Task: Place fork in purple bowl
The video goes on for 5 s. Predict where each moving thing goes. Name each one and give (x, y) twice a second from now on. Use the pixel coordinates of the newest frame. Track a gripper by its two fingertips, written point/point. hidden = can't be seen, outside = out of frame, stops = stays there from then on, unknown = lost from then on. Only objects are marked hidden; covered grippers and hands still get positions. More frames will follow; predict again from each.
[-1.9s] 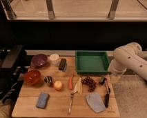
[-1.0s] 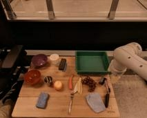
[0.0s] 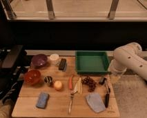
robot's right gripper: (113, 84)/(109, 70) (110, 83)/(106, 69) (101, 82)/(97, 69) (96, 86)/(86, 75) (93, 89)/(81, 80) (89, 89)/(78, 80) (81, 90)/(69, 82) (78, 94)/(65, 88) (78, 100)/(65, 94) (77, 105)/(65, 99) (77, 107)/(65, 101)

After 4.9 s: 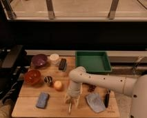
metal fork: (71, 103) (71, 103) (72, 102) (73, 99) (77, 84) (76, 67) (75, 61) (73, 59) (64, 54) (55, 50) (50, 50)
robot's right gripper: (77, 107)/(65, 101) (75, 106)/(67, 102) (72, 103)/(71, 103) (73, 99)/(72, 99) (77, 85)/(76, 85) (77, 68)/(76, 67) (75, 61)/(75, 60) (75, 60)/(74, 59) (65, 53)/(65, 53) (56, 50)/(55, 49) (52, 50)/(51, 49)

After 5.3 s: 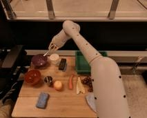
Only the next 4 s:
metal fork: (50, 50) (46, 52) (43, 54) (40, 56) (38, 58) (38, 59) (38, 60) (38, 61) (39, 62)
robot's right gripper: (52, 50)/(51, 49) (48, 51)/(47, 51) (43, 54)/(42, 53) (40, 56)/(39, 55) (40, 56)/(39, 56) (39, 57)/(39, 57) (40, 60)/(34, 56) (40, 62)/(31, 56) (42, 62)/(32, 55)

